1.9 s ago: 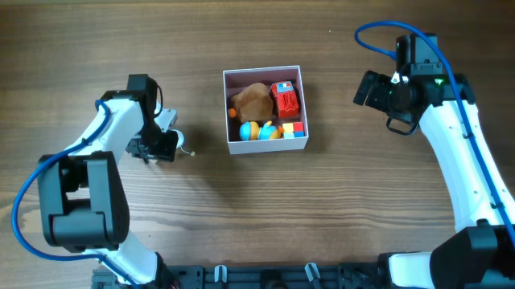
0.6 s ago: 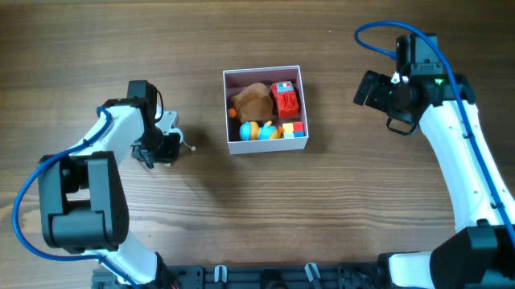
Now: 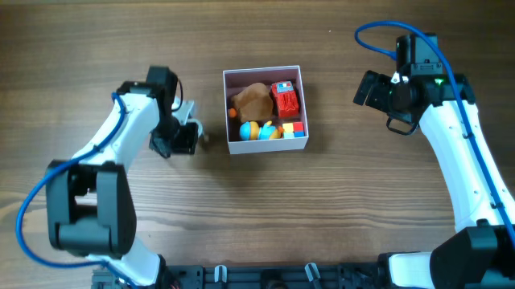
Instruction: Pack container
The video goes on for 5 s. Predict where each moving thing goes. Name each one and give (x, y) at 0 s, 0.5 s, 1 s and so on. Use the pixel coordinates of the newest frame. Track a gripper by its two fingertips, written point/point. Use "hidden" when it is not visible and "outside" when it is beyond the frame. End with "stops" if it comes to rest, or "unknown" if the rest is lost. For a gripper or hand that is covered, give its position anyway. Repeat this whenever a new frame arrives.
white rattle drum with wooden handle: (189, 132) (232, 93) (272, 100) (274, 116) (273, 123) stops
robot's left gripper: (190, 152)/(191, 152) (227, 114)/(229, 114) (266, 119)/(267, 119) (268, 134)/(270, 135) (258, 136)/(275, 141) (260, 114)/(279, 120) (158, 89)/(193, 86) (98, 108)/(142, 89) stops

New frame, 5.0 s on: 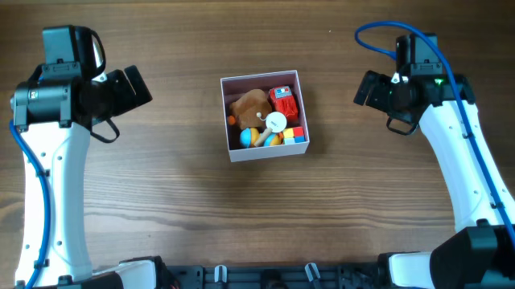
robot's left gripper: (99, 109)/(142, 89) (99, 109)/(142, 89) (99, 109)/(142, 90) (100, 109)/(143, 90) (100, 109)/(143, 90) (100, 109)/(143, 90) (100, 109)/(143, 90) (100, 109)/(143, 90) (101, 101)/(146, 84) (90, 116)/(137, 101) (111, 162)/(153, 150)
robot's right gripper: (363, 93)/(403, 108) (370, 89)/(411, 105) (426, 81)/(476, 103) (420, 143)/(464, 165) (400, 163)/(438, 182) (394, 162)/(430, 180) stops

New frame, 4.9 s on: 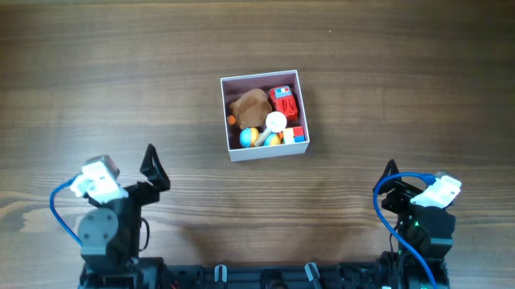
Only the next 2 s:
robot's left gripper: (108, 158)/(150, 146) (126, 165)/(165, 157) (133, 167)/(172, 159) stops

